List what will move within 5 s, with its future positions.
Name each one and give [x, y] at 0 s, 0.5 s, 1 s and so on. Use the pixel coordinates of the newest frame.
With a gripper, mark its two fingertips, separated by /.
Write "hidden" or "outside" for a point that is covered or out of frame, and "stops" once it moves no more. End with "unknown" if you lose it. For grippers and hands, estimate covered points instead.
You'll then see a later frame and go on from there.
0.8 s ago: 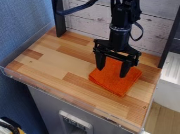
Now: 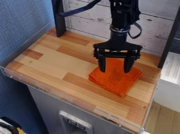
orange folded cloth: [115, 75] [115, 75] [115, 75] [115, 75] [116, 75] [117, 76] [120, 76] [122, 78] stops
black robot gripper: [103, 72]/[127, 72] [109, 72]/[121, 72] [112, 74]/[118, 72] [112, 76]/[116, 75] [115, 81]/[119, 79] [120, 84]/[123, 83] [120, 85]/[125, 85] [113, 81]/[121, 82] [96, 61]/[110, 64] [81, 38]/[98, 43] [74, 28]/[91, 33]

